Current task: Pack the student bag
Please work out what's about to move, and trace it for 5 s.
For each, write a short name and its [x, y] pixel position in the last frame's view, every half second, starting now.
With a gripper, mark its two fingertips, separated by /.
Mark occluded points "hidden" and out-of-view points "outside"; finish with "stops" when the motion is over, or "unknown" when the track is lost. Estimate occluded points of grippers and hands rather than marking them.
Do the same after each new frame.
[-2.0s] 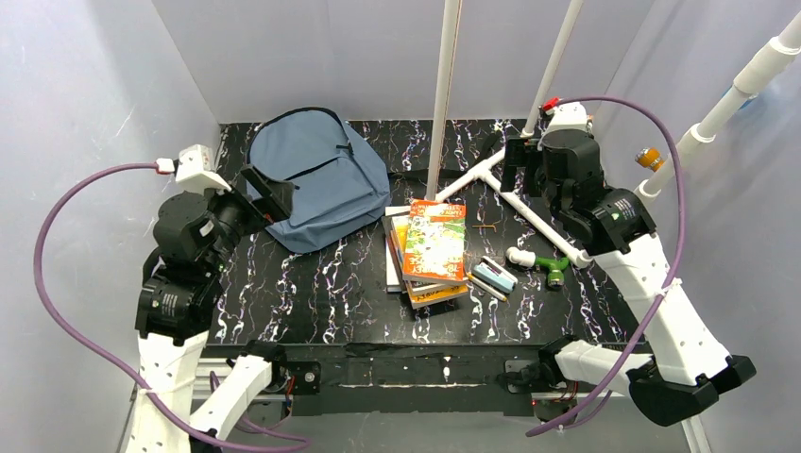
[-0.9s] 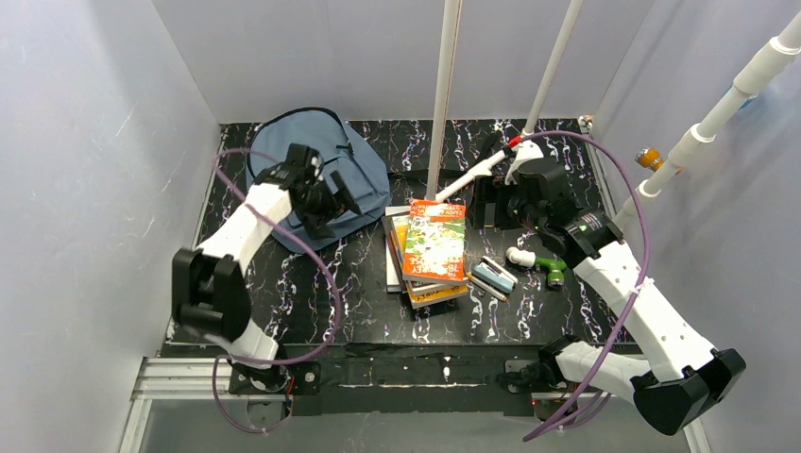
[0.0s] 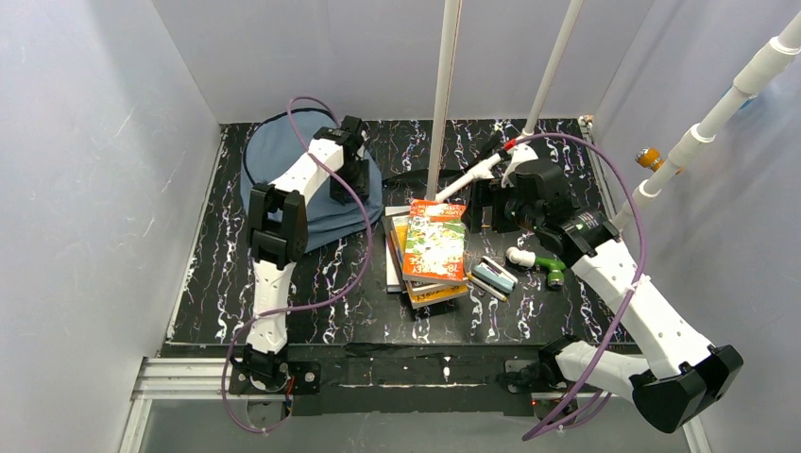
blue backpack: [310, 180] [284, 221] [286, 232] [286, 233] [284, 232] [285, 231] [291, 229] [310, 220] [318, 216] [322, 216] [325, 216]
robot's left gripper: [346, 203]/[359, 204] [286, 253]/[286, 253] [278, 231]/[317, 227] [305, 226]/[332, 210] [294, 258]/[325, 244] [303, 274]/[332, 261] [317, 294]/[334, 281] [307, 280]/[325, 267] [304, 286]/[328, 268] [265, 255]/[297, 237] [281, 252]/[311, 236]
robot's right gripper: [462, 217]/[499, 213] [441, 235]/[474, 225] [422, 246]/[453, 230] [393, 246]/[424, 229] [346, 216]/[381, 207] [343, 203]/[364, 198] [362, 211]/[362, 211] [370, 236]/[384, 229] [338, 237]/[355, 219] [330, 256]/[343, 224] [329, 249]/[338, 226]

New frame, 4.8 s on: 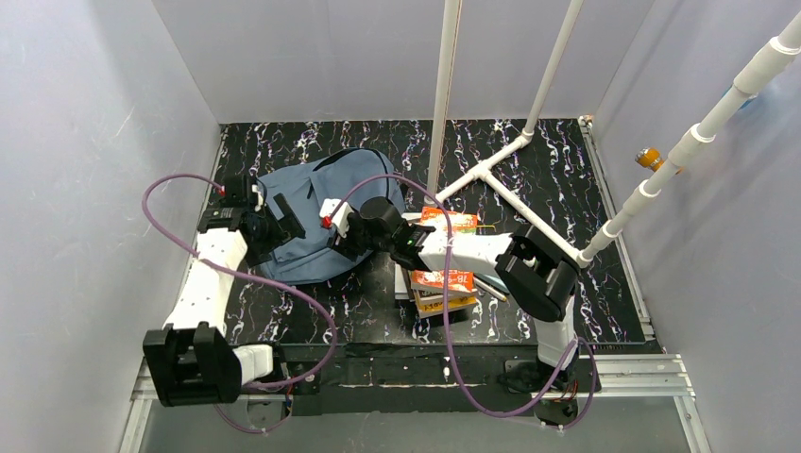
robot's left gripper: [271, 255]/[302, 237] [280, 252]/[309, 236] [280, 256]/[310, 241] [282, 262]/[311, 247] [282, 264]/[312, 249] [282, 265]/[312, 250] [283, 270]/[312, 255] stops
robot's right gripper: [331, 247]/[339, 226] [332, 252]/[342, 230] [343, 235]/[343, 235] [331, 237]/[343, 220] [332, 247]/[344, 227] [344, 235]/[346, 233] [354, 215]/[354, 215] [339, 242]/[348, 229] [344, 234]/[344, 234] [353, 227]/[353, 227] [351, 230]/[355, 225]

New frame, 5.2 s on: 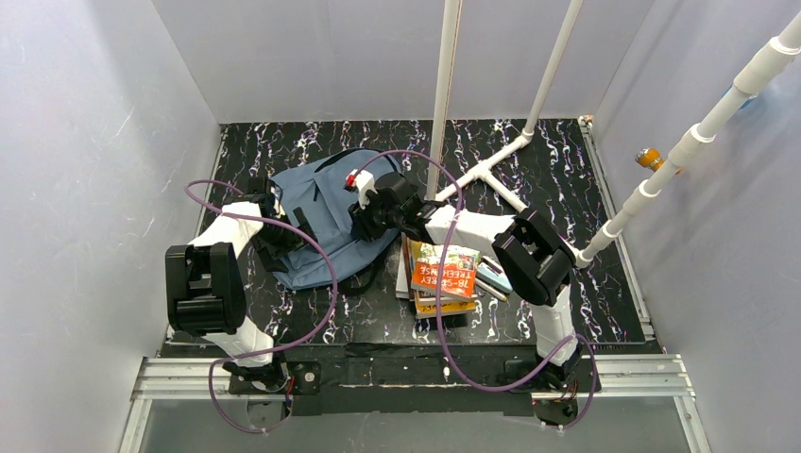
blue backpack: [330, 219] [330, 219] [330, 219] [330, 219] [329, 218] [329, 218] [330, 218] [330, 218] [326, 222] [322, 227] [318, 231]
robot's left gripper: [288, 269]/[317, 253] [288, 269]/[317, 253] [288, 269]/[317, 254] [288, 269]/[317, 254] [295, 264]/[323, 249] [315, 271]/[336, 253] [313, 276]/[335, 258] [312, 276]/[335, 258] [311, 273]/[335, 255] [329, 267]/[351, 252] [332, 241]/[347, 231]
robot's right gripper: [351, 233]/[358, 225] [356, 234]/[357, 233] [355, 232]/[355, 232] [367, 223]/[367, 223] [355, 219]/[355, 219] [345, 235]/[354, 228] [355, 234]/[366, 219] [368, 234]/[375, 220] [368, 232]/[368, 232] [360, 233]/[360, 233] [350, 235]/[350, 235]

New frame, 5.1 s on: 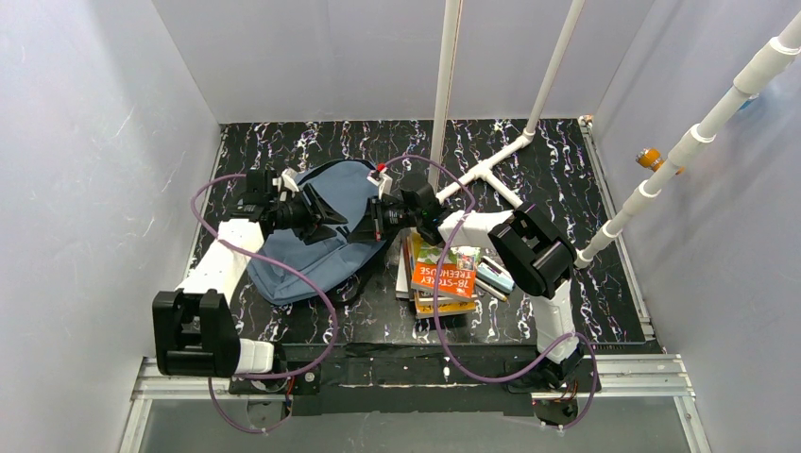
robot's left gripper: [336, 232]/[345, 223] [340, 231]/[341, 230] [339, 247]/[339, 247] [340, 253]/[340, 253] [343, 263]/[343, 263] [345, 269]/[345, 269] [345, 271]/[345, 271] [343, 274]/[343, 274] [338, 276]/[338, 276] [322, 255]/[342, 246] [360, 237]/[368, 236]
robot's right gripper: [348, 239]/[348, 239] [346, 239]/[347, 239] [346, 236]/[350, 235] [345, 241]/[356, 234] [347, 253]/[364, 242] [351, 255]/[370, 243] [363, 252]/[367, 250] [372, 233]/[372, 233] [388, 206]/[388, 206] [368, 203]/[368, 203] [360, 201]/[360, 201]

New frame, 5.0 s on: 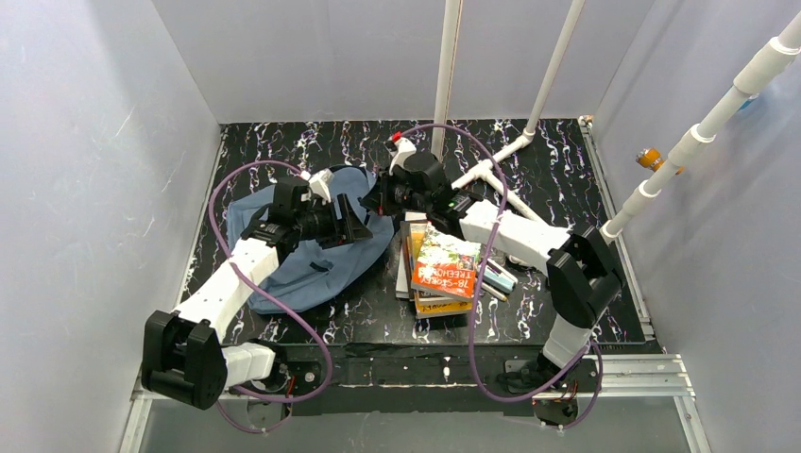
blue backpack: [310, 240] [309, 246] [312, 244] [309, 249] [309, 249] [309, 251] [310, 259] [319, 265] [320, 263] [320, 258] [320, 253]
robot's left gripper: [356, 238]/[370, 235] [357, 255]/[358, 255] [344, 249]/[362, 246] [353, 226]/[361, 224] [358, 229]/[362, 228] [364, 239]/[364, 239] [364, 255]/[364, 255] [339, 236]/[339, 236] [359, 240]/[359, 240] [338, 240]/[338, 240] [323, 243]/[329, 243]
robot's right gripper: [362, 202]/[362, 202] [359, 198]/[359, 198] [360, 185]/[360, 185] [359, 190]/[359, 190] [357, 192]/[357, 192] [358, 187]/[358, 187] [344, 166]/[344, 166] [338, 170]/[338, 170] [319, 156]/[319, 156] [322, 170]/[322, 170] [349, 165]/[349, 165]

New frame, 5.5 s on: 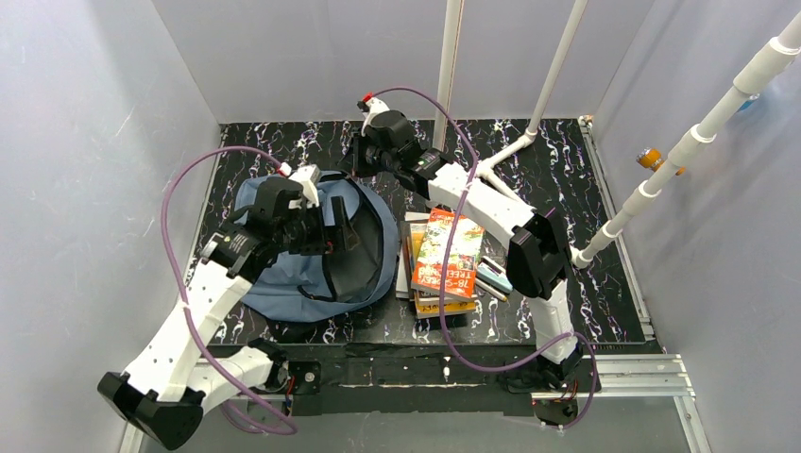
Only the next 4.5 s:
blue backpack: [319, 248] [314, 251] [319, 258] [324, 274] [324, 265] [324, 257] [323, 247] [309, 211] [300, 218] [300, 221]
robot's left gripper: [325, 239]/[358, 240] [329, 223]/[363, 224] [355, 231]/[355, 231] [359, 240]/[359, 240] [330, 206]/[330, 206] [324, 182]/[324, 182] [328, 172]/[328, 172] [339, 165]/[339, 165] [315, 200]/[315, 200] [325, 212]/[325, 212]
robot's right gripper: [340, 164]/[340, 164] [336, 168]/[336, 168] [329, 157]/[329, 157] [317, 145]/[317, 145] [326, 155]/[344, 152] [366, 180]/[398, 170] [387, 219]/[388, 219] [351, 262]/[367, 257] [388, 237]/[418, 225] [467, 232]/[498, 239]

